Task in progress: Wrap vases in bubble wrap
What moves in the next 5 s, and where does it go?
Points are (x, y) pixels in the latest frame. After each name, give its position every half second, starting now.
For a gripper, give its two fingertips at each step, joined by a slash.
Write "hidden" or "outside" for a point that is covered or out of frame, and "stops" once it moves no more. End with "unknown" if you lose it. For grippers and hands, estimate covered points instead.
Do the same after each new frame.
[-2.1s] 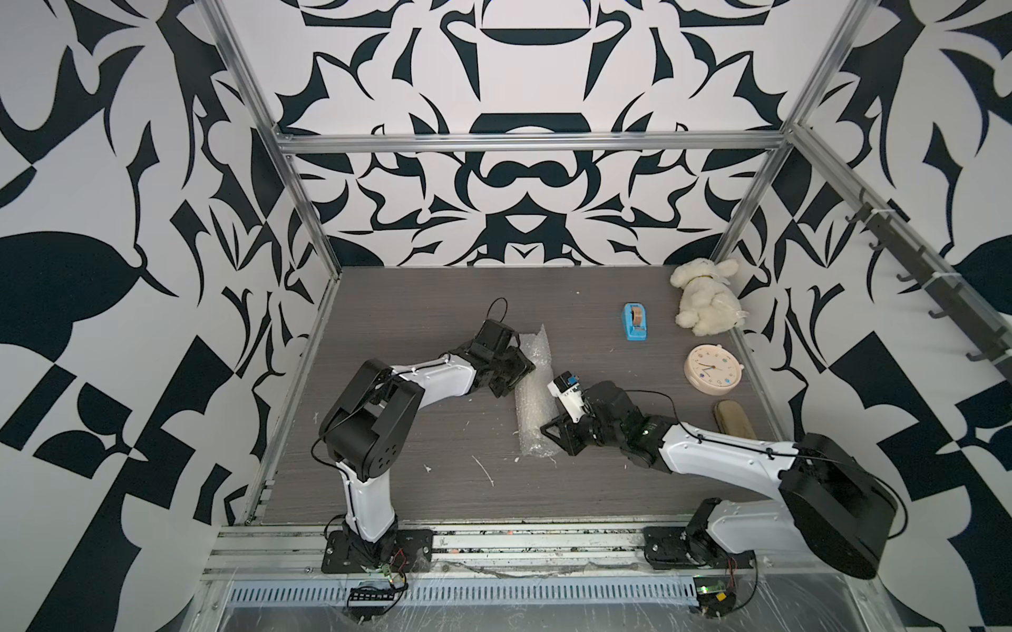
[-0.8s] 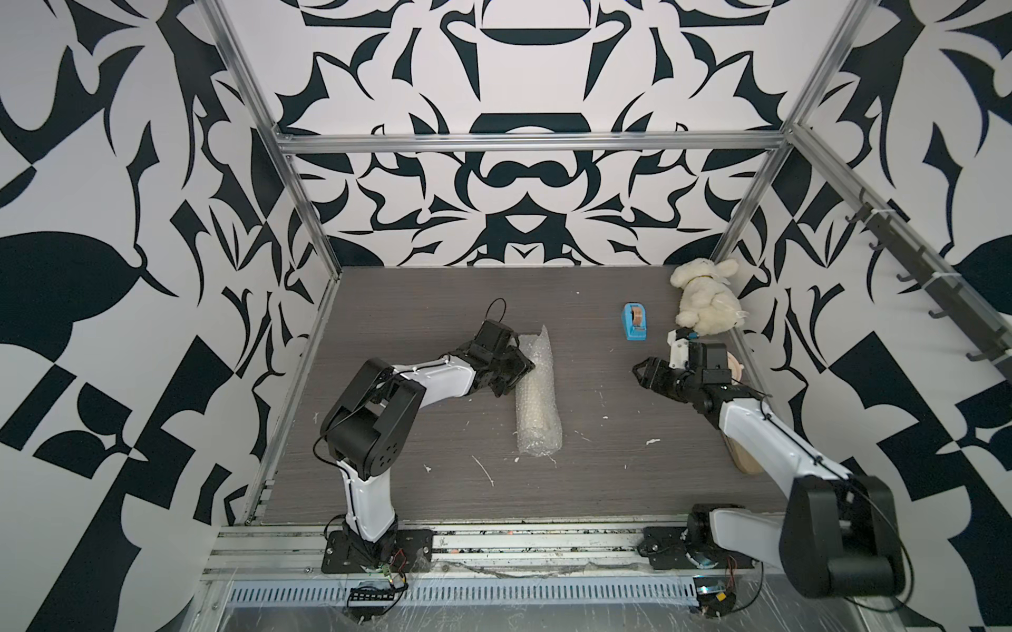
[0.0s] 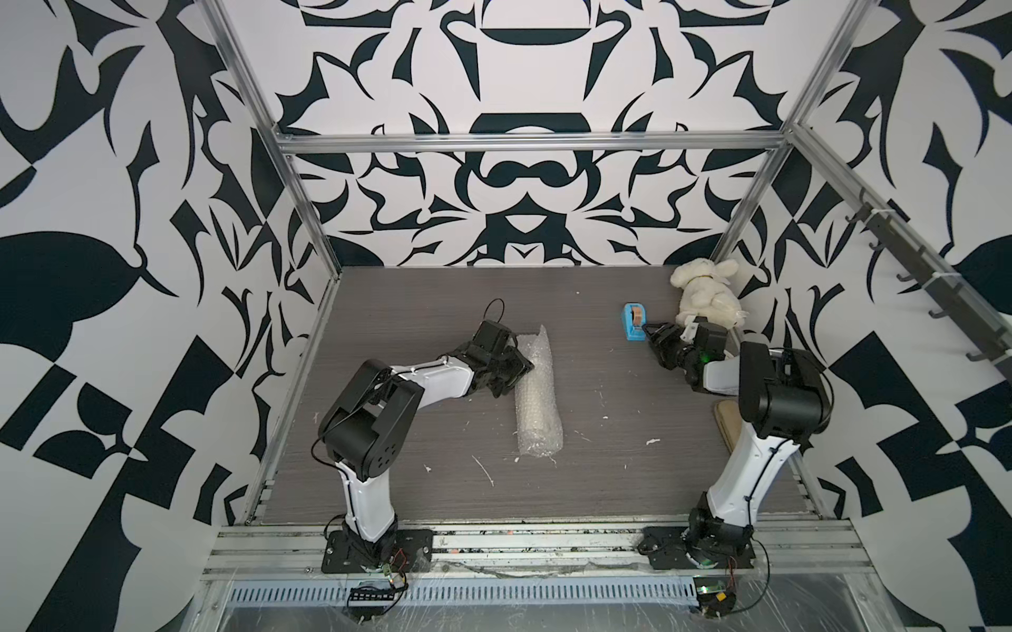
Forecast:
robot's right gripper: (643, 326)/(649, 341) (640, 321)/(645, 336) (637, 329)/(642, 344) (637, 328)/(639, 339) (638, 328)/(639, 334) (639, 329)/(639, 331) (642, 322)/(642, 322) (643, 324)/(643, 325) (644, 336)/(644, 336) (642, 350)/(642, 350) (641, 356)/(641, 357)

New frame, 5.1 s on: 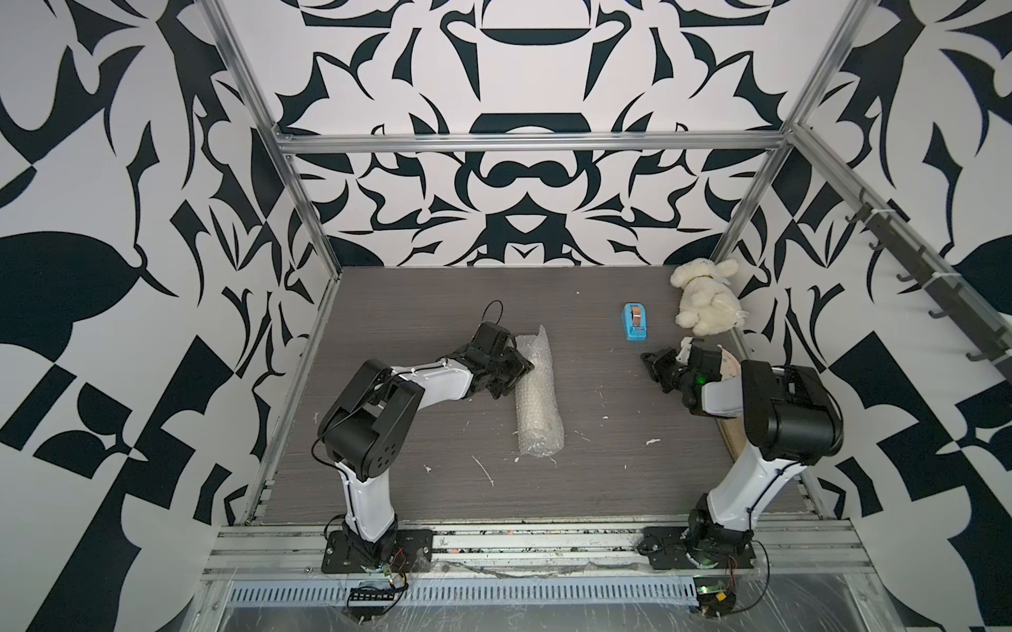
robot's right gripper: (642, 356)/(642, 357) (650, 359)/(650, 359) (645, 365)/(647, 368) (657, 374)/(668, 387) (642, 345)/(655, 354) (632, 341)/(642, 348) stops

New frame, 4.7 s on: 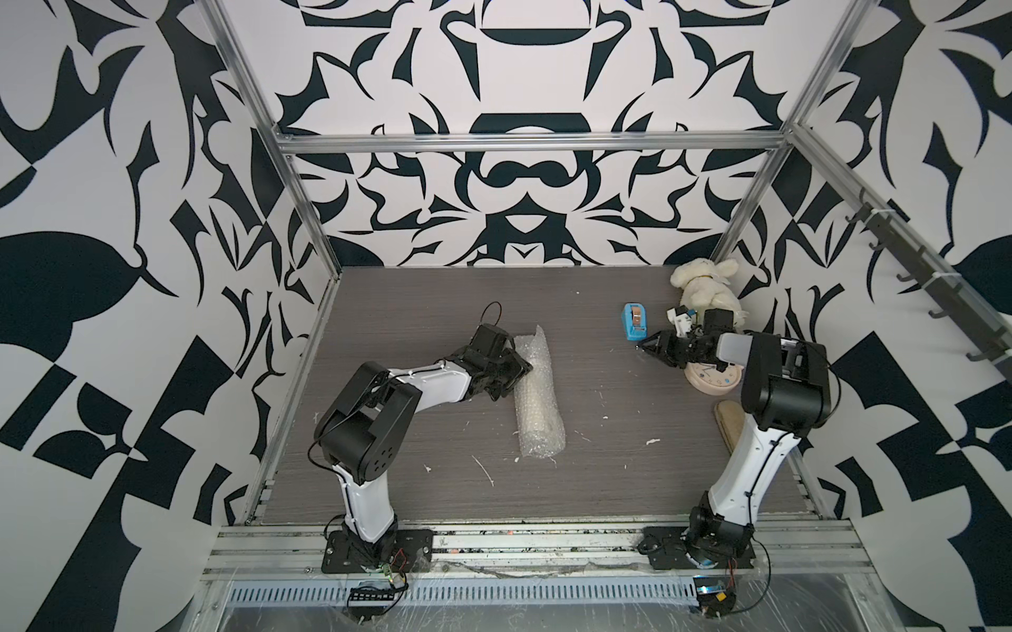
robot's right gripper: (640, 344)/(647, 350) (635, 339)/(642, 345) (631, 342)/(634, 345) (634, 343)/(637, 346) (637, 346)/(638, 348) (637, 347)/(638, 347) (640, 339)/(640, 339) (639, 349)/(639, 349) (643, 351)/(643, 351) (654, 359)/(654, 359) (631, 355)/(631, 355)

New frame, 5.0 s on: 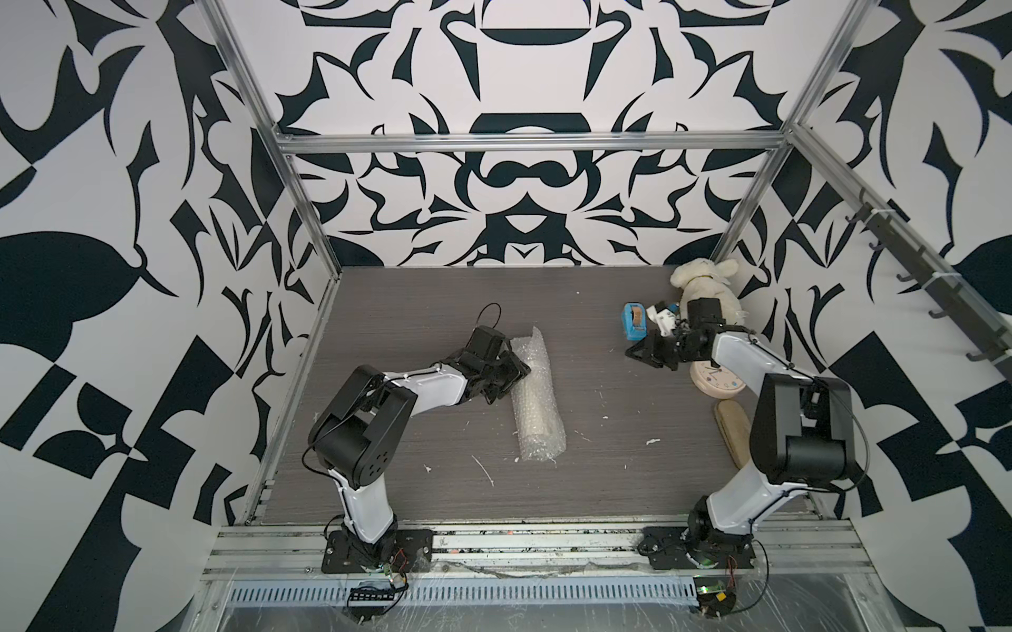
piece of clear tape: (626, 359) (560, 368) (541, 386) (535, 397) (538, 392) (538, 395) (534, 392) (538, 396) (539, 400) (535, 396) (529, 401)
robot's right gripper: (626, 353)/(626, 353) (558, 363)/(559, 363) (544, 381)/(544, 381) (535, 397)/(535, 397) (542, 389)/(542, 389) (539, 397)/(539, 397) (537, 391)/(537, 391) (539, 398)/(539, 397) (540, 402)/(540, 402) (537, 394)/(537, 394) (528, 403)/(528, 403)

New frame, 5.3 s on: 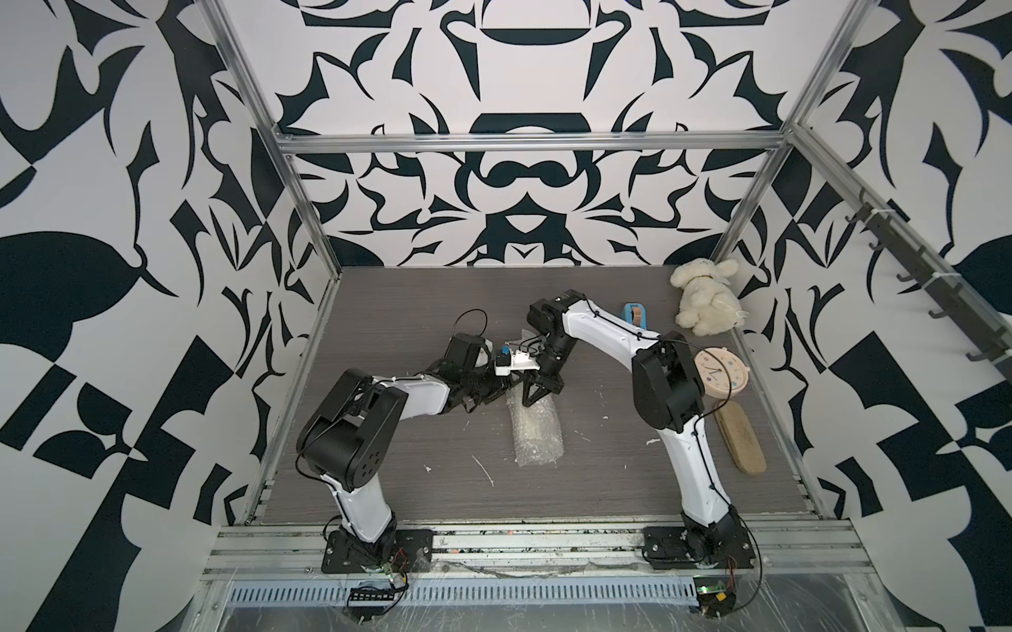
robot's right gripper: (527, 406)/(527, 405) (532, 405)/(532, 405) (532, 405)/(532, 405) (533, 404)/(533, 404) (532, 404)/(532, 404) (533, 405)/(533, 404) (533, 405)/(533, 404) (533, 404)/(533, 404) (536, 400)/(536, 400) (541, 402)/(542, 399) (543, 406)/(546, 396)

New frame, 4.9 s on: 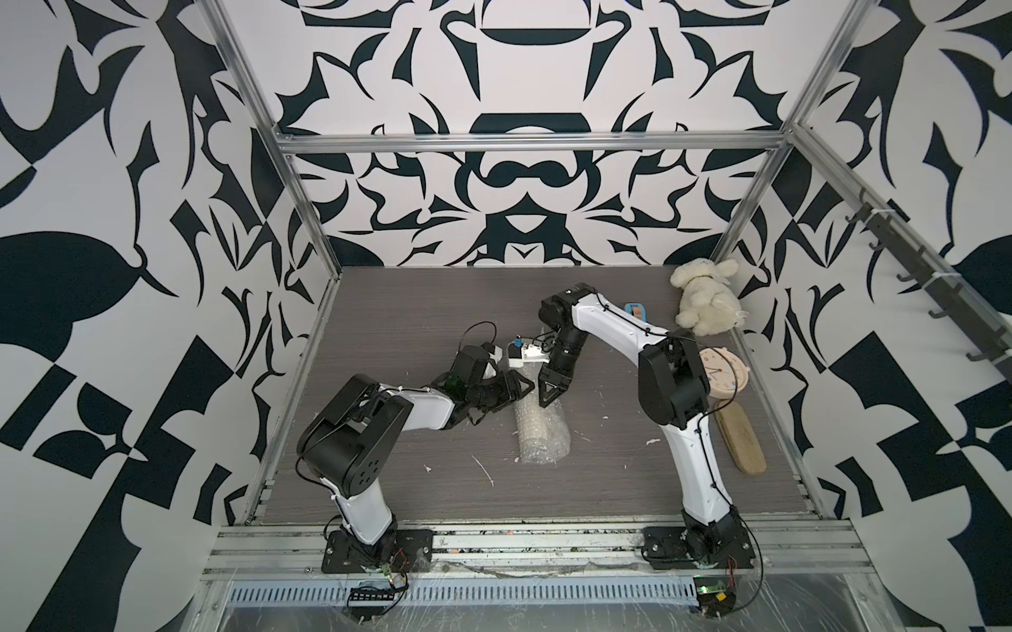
robot's left gripper: (517, 394)/(532, 386) (517, 394)/(532, 386) (517, 394)/(532, 386) (517, 394)/(532, 386) (517, 394)/(532, 386) (515, 395)/(531, 385) (494, 389)/(516, 376) (383, 372)/(421, 353) (347, 382)/(386, 366) (352, 366)/(391, 353) (353, 365)/(391, 353)
robot's right gripper: (543, 406)/(546, 398) (544, 401)/(547, 391) (546, 403)/(551, 395) (551, 402)/(557, 394) (543, 383)/(545, 381) (545, 394)/(546, 392) (579, 367)/(588, 362) (632, 372)/(664, 367) (644, 368)/(679, 368) (635, 362)/(673, 361) (634, 363)/(673, 362)

